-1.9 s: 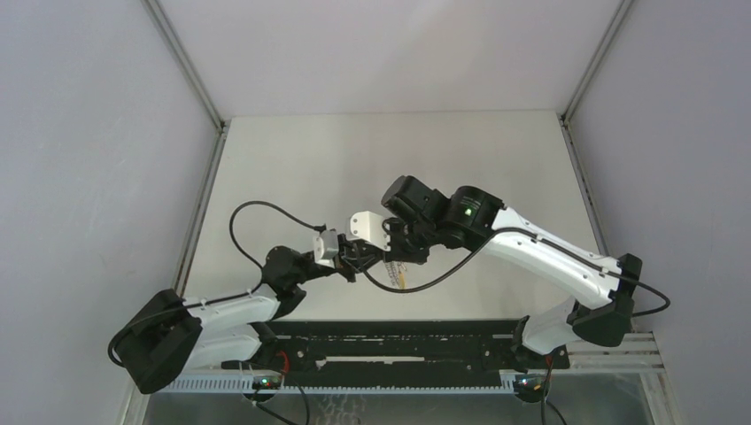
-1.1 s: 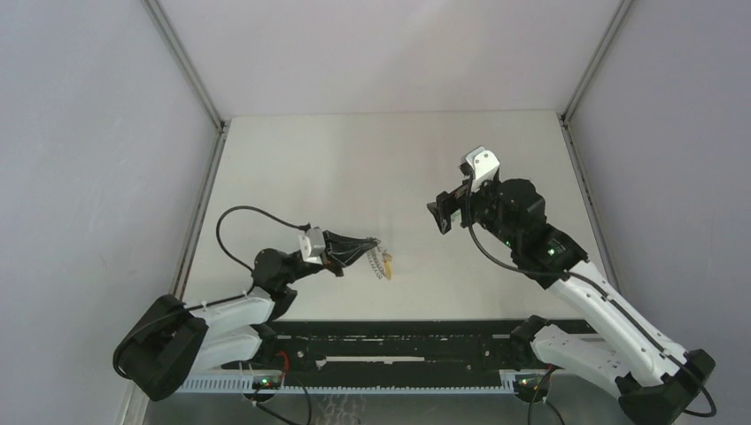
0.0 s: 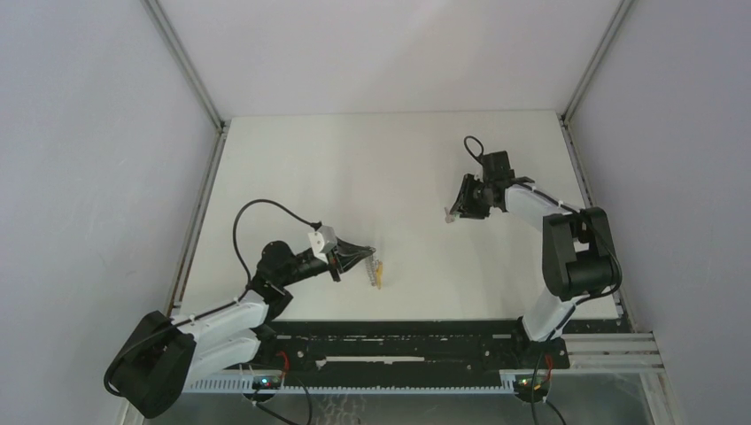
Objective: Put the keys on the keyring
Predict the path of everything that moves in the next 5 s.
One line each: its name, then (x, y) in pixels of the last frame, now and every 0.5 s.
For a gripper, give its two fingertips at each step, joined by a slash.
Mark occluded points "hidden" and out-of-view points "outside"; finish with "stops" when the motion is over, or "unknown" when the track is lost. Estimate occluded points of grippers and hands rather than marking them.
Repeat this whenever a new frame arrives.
key with green tag: (452, 215) (452, 215) (452, 215) (450, 216) (434, 205) (420, 217) (407, 242) (396, 253) (386, 257) hidden hidden
robot's right gripper: (453, 211)/(461, 214) (454, 212)/(459, 214) (455, 213)/(456, 214) (455, 215)/(456, 215) (439, 199)/(440, 199) (422, 209)/(422, 208) (407, 238)/(407, 238) (396, 250)/(396, 250) (390, 254)/(390, 254) stops

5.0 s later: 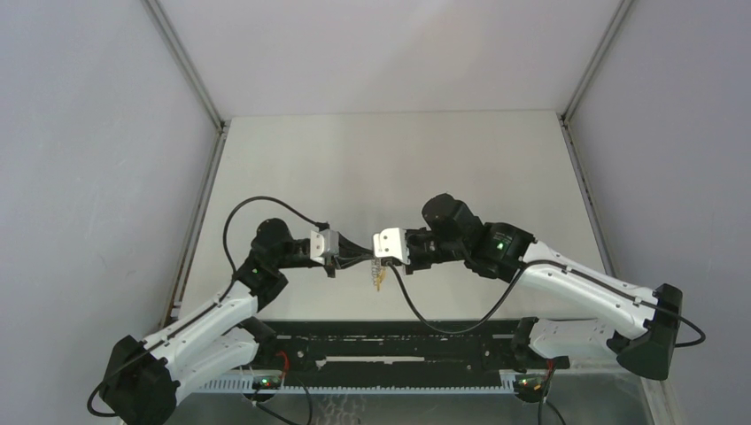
large keyring with yellow tag: (378, 268) (376, 268) (375, 268) (375, 268) (376, 268) (376, 268) (376, 267) (376, 267) (374, 261) (364, 246) (358, 238)
key with green tag: hidden (383, 267) (383, 265) (384, 265) (387, 265) (387, 265) (387, 265) (386, 264) (390, 261) (418, 264) (410, 269)
robot's left gripper: (377, 254)/(377, 254) (377, 254)/(377, 254) (376, 253)/(376, 253) (376, 253)/(376, 253) (376, 253)/(376, 253) (376, 254)/(376, 254) (376, 254)/(376, 254) (376, 252)/(376, 252) (374, 247)/(374, 247) (363, 233)/(363, 233) (355, 224)/(355, 224)
robot's right gripper: (386, 256)/(386, 256) (386, 255)/(386, 254) (384, 253)/(384, 253) (384, 253)/(384, 252) (384, 254)/(384, 253) (385, 253)/(385, 252) (385, 253)/(385, 253) (383, 252)/(383, 252) (389, 250)/(389, 249) (423, 258)/(423, 258) (417, 262)/(417, 261)

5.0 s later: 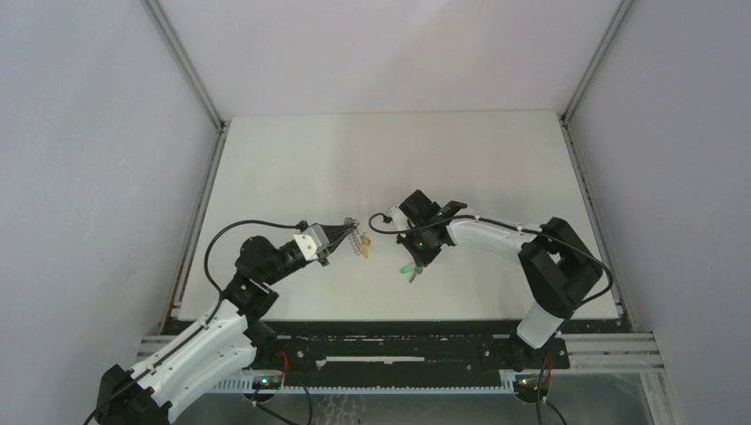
large keyring with yellow tag: (358, 238) (357, 238) (357, 238) (358, 238) (357, 239) (366, 251) (373, 264) stops
key with green tag: (411, 271) (400, 251) (400, 249) (406, 250) (405, 243) (416, 231) (399, 253) (387, 260) (382, 265) stops
robot's left gripper: (356, 225)/(356, 225) (355, 224)/(355, 224) (355, 224)/(355, 224) (355, 224)/(355, 224) (356, 225)/(356, 225) (365, 237)/(365, 237) (373, 252)/(373, 252) stops
robot's right gripper: (419, 263)/(419, 263) (403, 242)/(404, 242) (405, 240)/(406, 239) (407, 242)/(409, 241) (409, 239)/(409, 238) (415, 228)/(415, 227) (400, 250)/(400, 249) (389, 255)/(389, 254) (387, 256)/(387, 255) stops

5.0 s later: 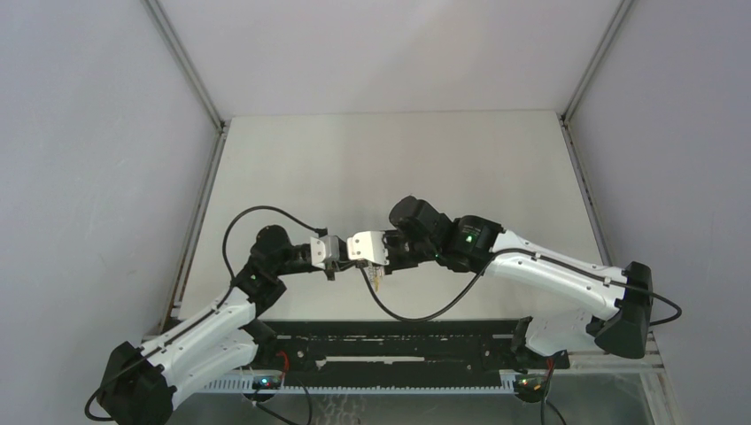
key with green tag: (381, 269) (383, 271) (383, 271) (381, 270) (380, 270) (378, 268) (378, 266) (377, 260) (378, 258) stops

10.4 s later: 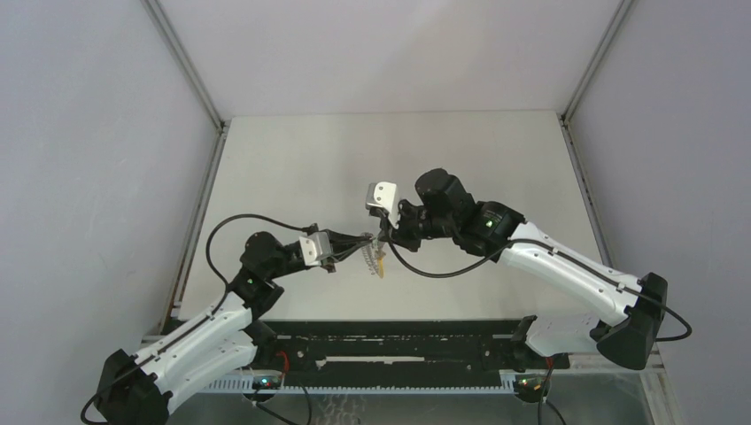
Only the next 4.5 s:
large keyring with yellow tag: (373, 256) (373, 257) (371, 258) (375, 262) (370, 255) (361, 241) stops
key with green tag: (381, 242) (380, 246) (379, 246) (381, 244) (394, 248) (417, 260) (408, 252) (402, 247) stops
robot's left gripper: (372, 238)/(372, 238) (372, 238)/(372, 238) (373, 241)/(373, 241) (374, 246)/(374, 246) (371, 236)/(371, 236) (357, 220)/(357, 220) stops
robot's right gripper: (378, 238)/(378, 237) (376, 242)/(376, 241) (377, 240)/(377, 239) (380, 237)/(380, 236) (388, 235)/(388, 234) (419, 251)/(420, 250) (412, 245)/(413, 245) (408, 243)/(412, 239) (406, 233)/(409, 230) (406, 239)/(410, 236)

